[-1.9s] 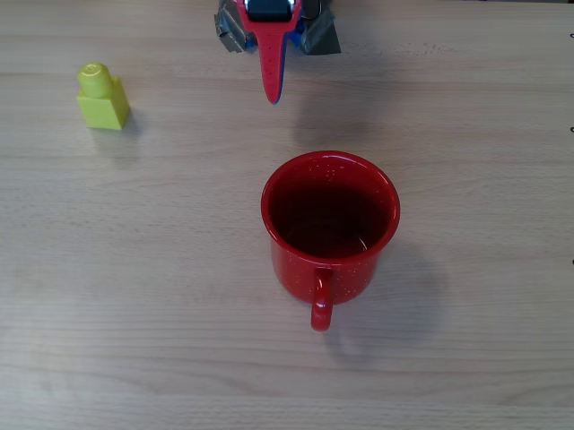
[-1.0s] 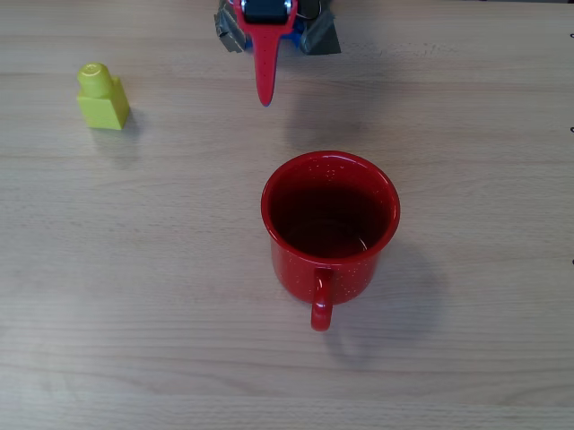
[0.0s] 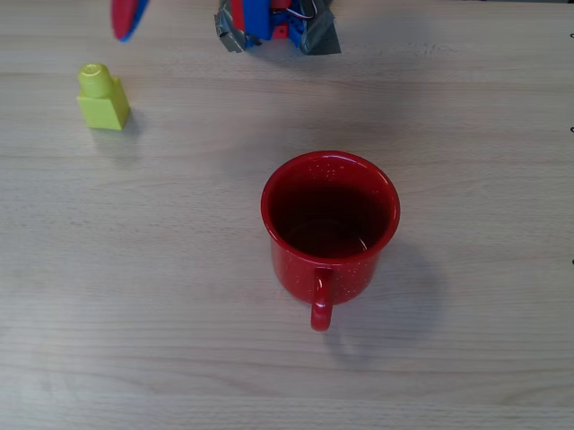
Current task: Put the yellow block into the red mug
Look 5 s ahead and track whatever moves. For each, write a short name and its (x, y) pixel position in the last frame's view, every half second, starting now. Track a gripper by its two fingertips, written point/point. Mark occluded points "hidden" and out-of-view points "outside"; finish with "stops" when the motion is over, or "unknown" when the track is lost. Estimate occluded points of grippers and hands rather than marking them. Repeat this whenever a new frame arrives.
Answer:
yellow block: (103, 98) (103, 98) (103, 98) (103, 98) (103, 98) (103, 98) (103, 98) (103, 98) (103, 97) (106, 91) (107, 86)
red and blue gripper: (120, 38)/(124, 40) outside outside outside outside (71, 85)/(103, 38) (79, 102)/(115, 54) (87, 116)/(124, 66) (96, 125)/(126, 74) (97, 118)/(117, 76) (94, 109)/(111, 73)

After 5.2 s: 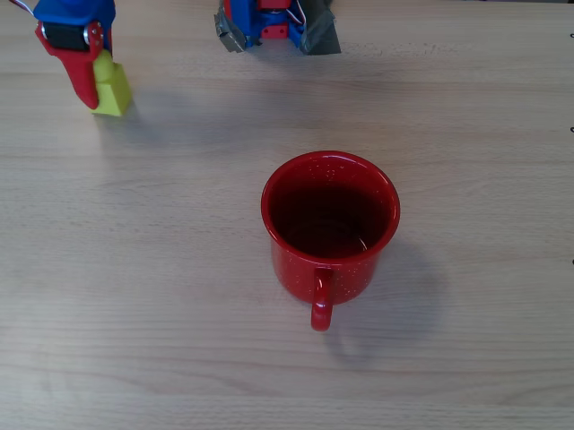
yellow block: (107, 84) (105, 67) (103, 49) (156, 40) (227, 94) (299, 148) (347, 177) (346, 176) (335, 187) (329, 207) (321, 234)
red and blue gripper: (93, 107)/(110, 72) (85, 91)/(113, 56) (77, 74)/(115, 41) (129, 70)/(166, 35) (207, 126)/(230, 89) (285, 182)/(294, 143) (336, 214)/(337, 173) (335, 213)/(336, 172) (326, 220)/(330, 182) (324, 230)/(326, 185) (314, 212)/(315, 163)

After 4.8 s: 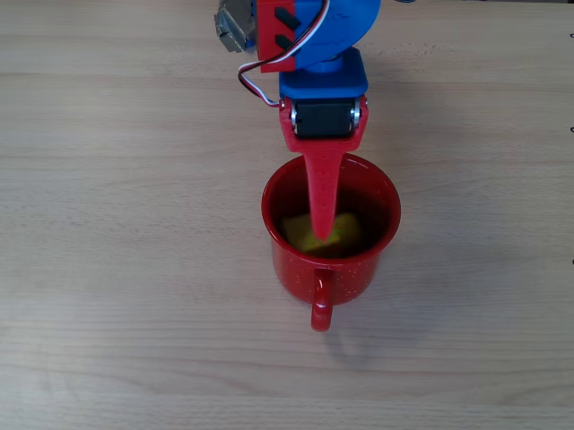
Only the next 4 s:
red and blue gripper: (322, 239)/(323, 184) (301, 170)/(303, 132) (276, 95)/(278, 90) (264, 45)/(266, 49) (267, 60)/(269, 63) (273, 86)/(275, 89) (277, 100)/(279, 102) stops

